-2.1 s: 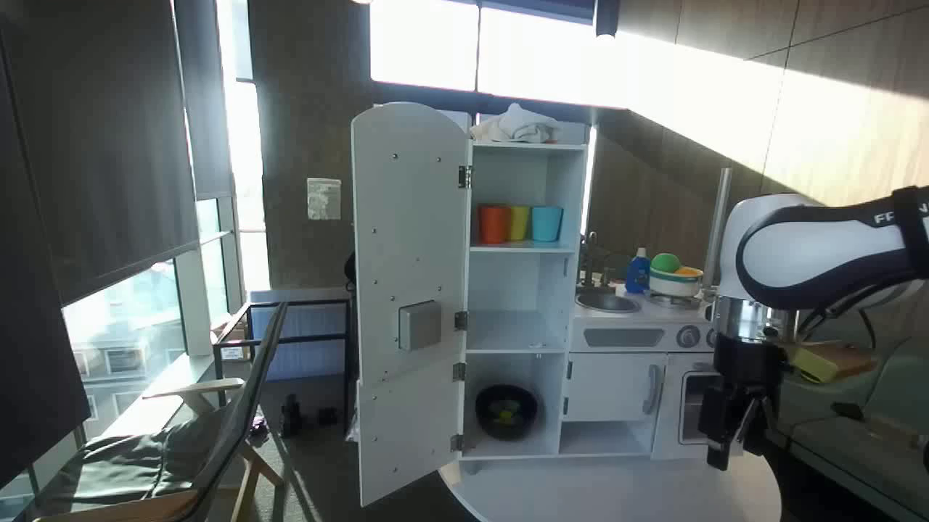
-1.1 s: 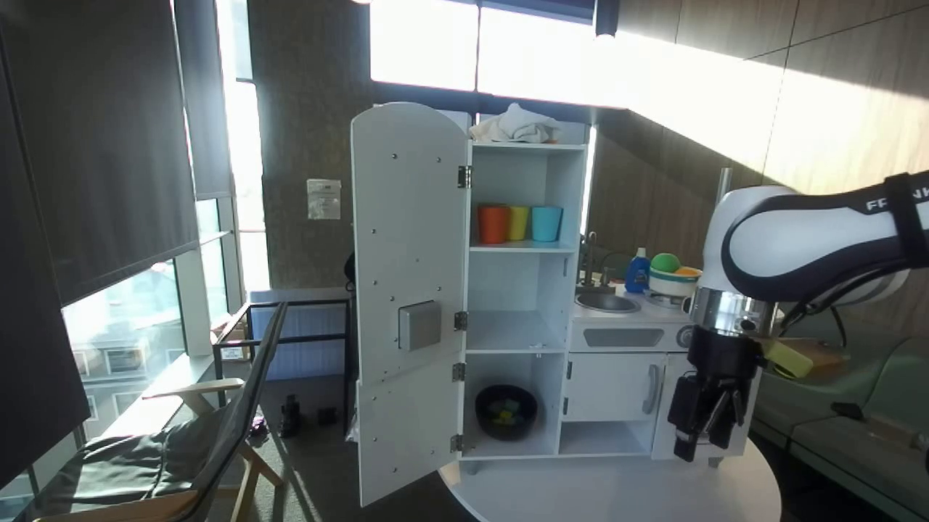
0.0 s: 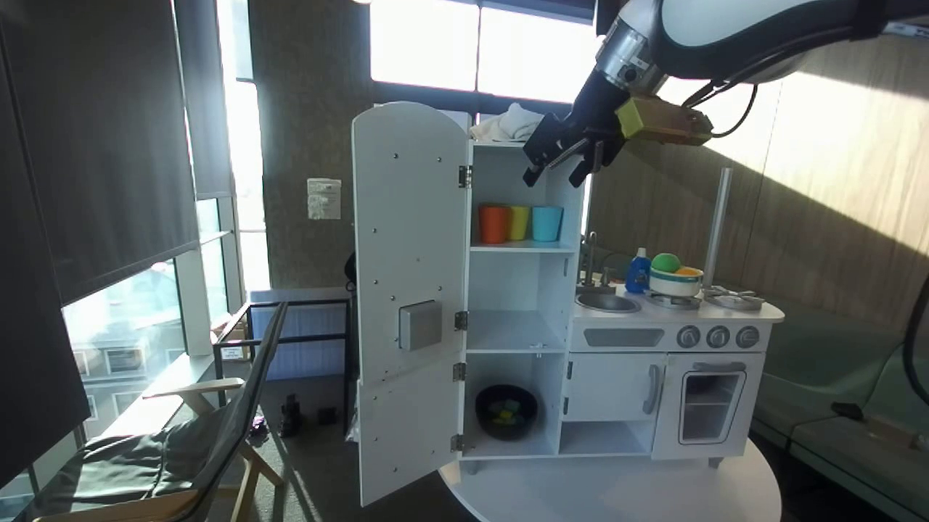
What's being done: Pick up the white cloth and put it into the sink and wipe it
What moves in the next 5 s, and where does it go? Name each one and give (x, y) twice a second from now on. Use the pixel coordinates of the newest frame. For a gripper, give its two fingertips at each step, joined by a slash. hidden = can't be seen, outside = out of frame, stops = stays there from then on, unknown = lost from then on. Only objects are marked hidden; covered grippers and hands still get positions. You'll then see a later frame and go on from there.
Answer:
white cloth: (517, 126) (517, 126) (517, 126) (517, 126) (517, 126) (517, 126) (517, 128) (515, 128) (534, 118) (554, 109) (585, 104)
gripper: (572, 182)/(530, 182) (539, 113)/(497, 114) (529, 112)/(488, 113) (533, 109)/(489, 108) (550, 100)/(508, 101) (537, 112)/(498, 115) (534, 121)/(507, 125) (524, 126)/(519, 127) (536, 103)/(532, 102) (559, 66)/(555, 65) (609, 46)/(605, 44)

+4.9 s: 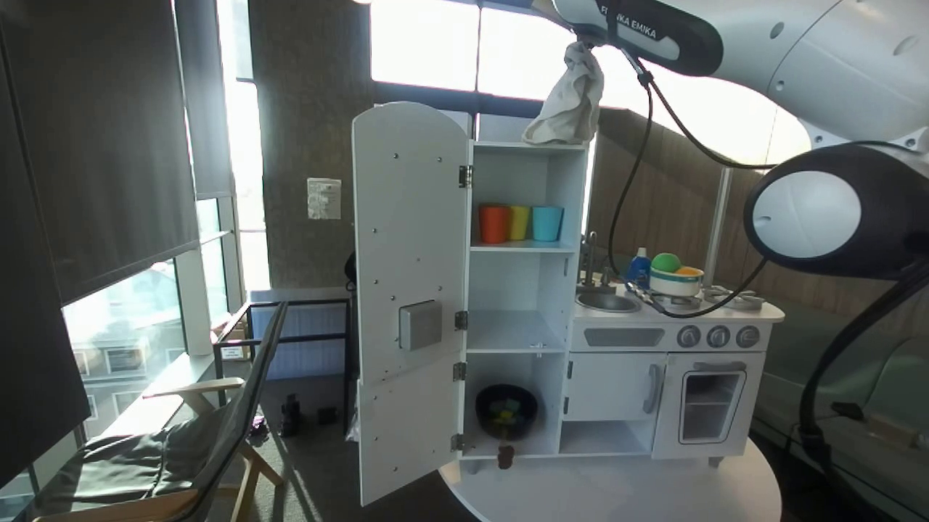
white cloth: (569, 101) (629, 112) (631, 142) (597, 177) (595, 197) (595, 222) (593, 237) (594, 247) (598, 258) (602, 269) (603, 281)
gripper: (592, 50)/(588, 48) (658, 39)/(656, 37) (633, 88)/(630, 86) (588, 132)/(586, 130) (584, 149)/(582, 148) (597, 172)/(594, 171) (592, 194)/(590, 193) (597, 182)/(595, 180) (605, 204)/(603, 202) (608, 245)/(606, 243) (613, 263)/(601, 259)

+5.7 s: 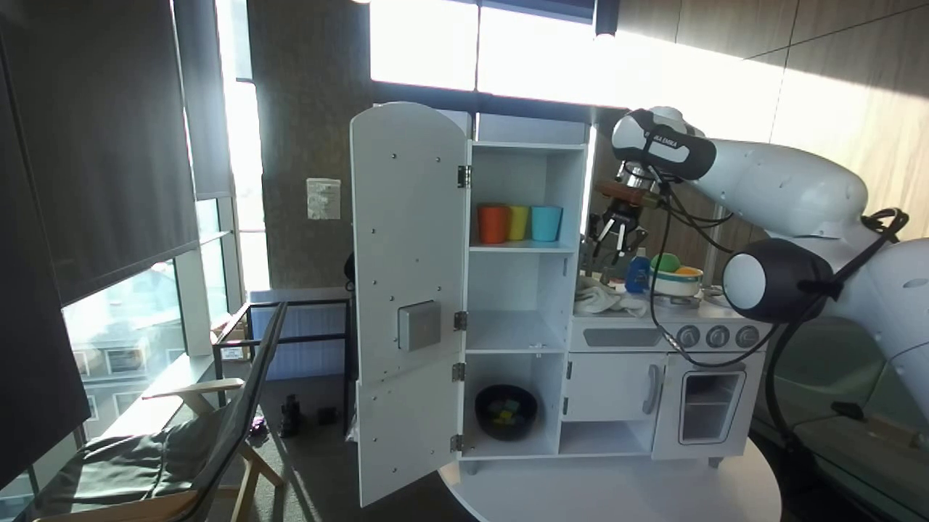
gripper: (615, 265)/(598, 258) (653, 275)/(616, 265) (672, 292)/(633, 284) (654, 292)/(621, 284) (633, 295)/(608, 289) (634, 298)/(612, 293) (621, 288)/(602, 286) (604, 294)/(588, 296) (603, 302)/(594, 303) (606, 306)/(605, 306) (607, 312)/(606, 312)

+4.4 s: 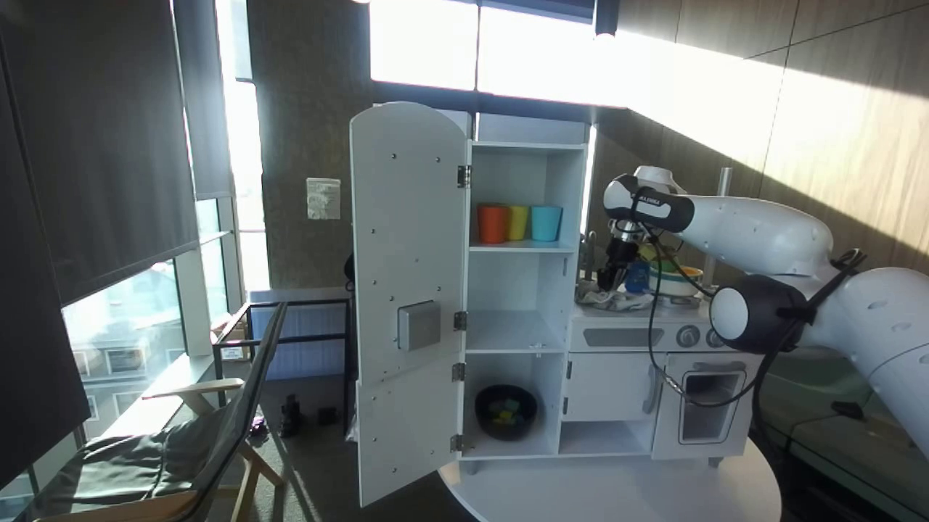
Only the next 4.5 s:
gripper: (605, 302)/(604, 302) (607, 312)/(606, 313) (590, 310)/(589, 310) (596, 298)/(595, 298) (626, 296)/(625, 297) (626, 316)/(625, 317) (614, 317)/(614, 317) (611, 303)/(610, 303) (617, 284)/(616, 284) (619, 280)/(614, 280)

